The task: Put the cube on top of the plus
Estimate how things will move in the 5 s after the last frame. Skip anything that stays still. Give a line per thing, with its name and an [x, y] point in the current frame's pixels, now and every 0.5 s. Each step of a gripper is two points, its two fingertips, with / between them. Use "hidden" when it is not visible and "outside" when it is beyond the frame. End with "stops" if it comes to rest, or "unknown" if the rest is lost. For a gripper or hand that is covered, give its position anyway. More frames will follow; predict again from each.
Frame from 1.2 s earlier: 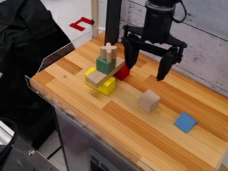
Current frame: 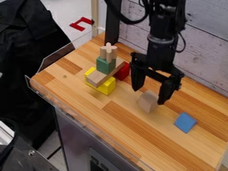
plain wooden cube: [149, 101] [150, 102] [151, 102] [146, 84] [138, 54] [116, 44] [110, 38] [107, 36] [107, 38] [108, 38] [109, 38]
black robot gripper: [136, 90]/[160, 104] [137, 96]/[158, 108] [138, 103]/[156, 113] [133, 87]/[152, 97] [124, 57]/[145, 67] [101, 48]/[121, 56] [95, 42]/[114, 49] [93, 40]/[110, 47] [92, 42]/[109, 48] [93, 41]/[112, 47] [93, 40]/[116, 46]

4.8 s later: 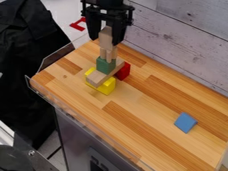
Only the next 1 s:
black robot gripper: [93, 39]/[115, 45] [93, 38]/[119, 45] [99, 29]/[127, 39]

